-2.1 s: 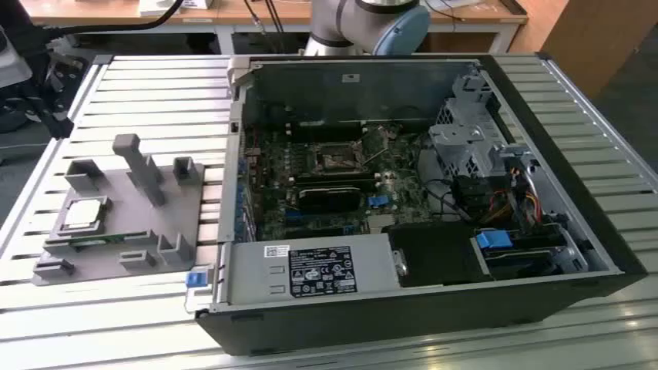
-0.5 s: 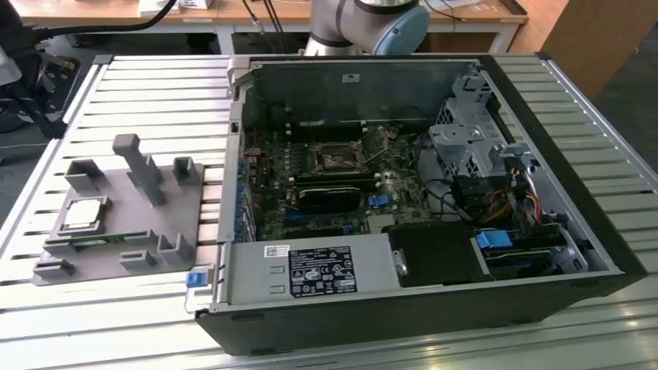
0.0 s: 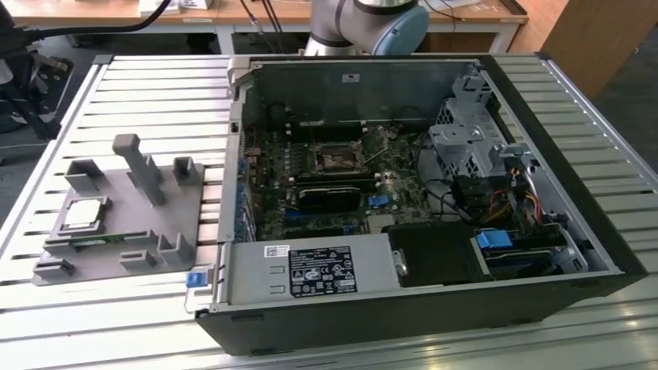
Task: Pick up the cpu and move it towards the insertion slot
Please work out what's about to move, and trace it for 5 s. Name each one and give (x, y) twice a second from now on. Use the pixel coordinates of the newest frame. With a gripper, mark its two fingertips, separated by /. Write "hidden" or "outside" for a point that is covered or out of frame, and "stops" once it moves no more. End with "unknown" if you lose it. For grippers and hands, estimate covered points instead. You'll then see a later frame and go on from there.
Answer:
gripper: (51, 133)/(50, 133) (44, 134)/(44, 134) (37, 135)/(37, 135) (36, 138)/(35, 138) (44, 142)/(29, 143) (54, 147)/(24, 149) (65, 151)/(17, 154) (70, 156)/(17, 159) (73, 160)/(20, 165) (73, 166)/(21, 171) (75, 171)/(24, 176)

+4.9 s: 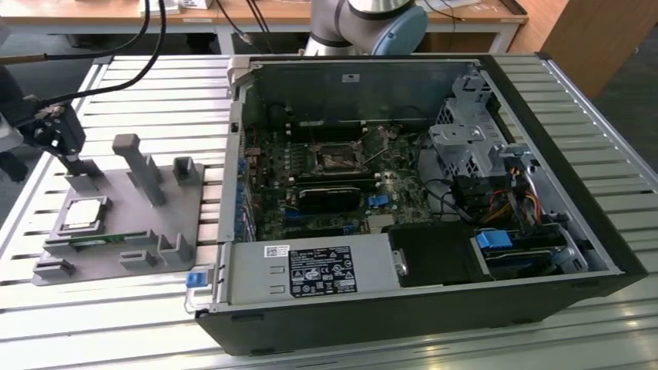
gripper: (74, 170)/(23, 175) (76, 175)/(26, 180) (78, 179)/(29, 184) (80, 183)/(31, 188) (82, 187)/(34, 192) (86, 191)/(36, 196) (91, 193)/(35, 199) (93, 196)/(37, 202) (95, 199)/(41, 205) (98, 202)/(43, 208) (100, 205)/(46, 211)

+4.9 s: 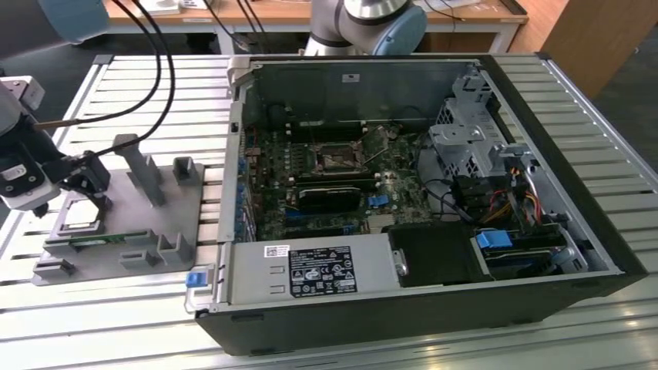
gripper: (99, 204)/(46, 211) (101, 206)/(48, 213) (103, 206)/(50, 213) (104, 207)/(52, 213) (105, 208)/(53, 214) (106, 209)/(56, 215) (104, 210)/(59, 215) stops

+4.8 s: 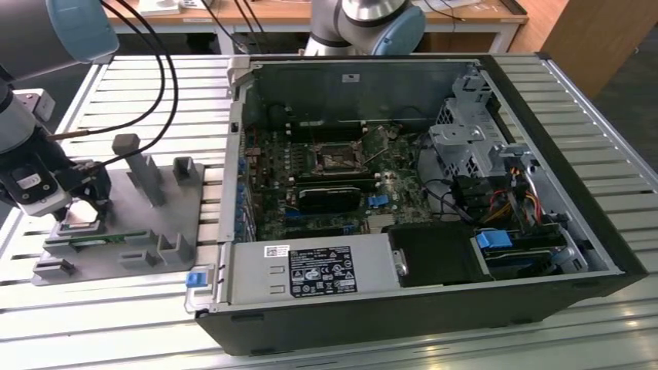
gripper: (102, 210)/(62, 215) (99, 211)/(65, 215) (98, 211)/(67, 215) (98, 211)/(67, 215) (98, 211)/(67, 215) (97, 210)/(66, 214) (96, 208)/(64, 212) (95, 208)/(63, 211) (93, 206)/(62, 210) stops

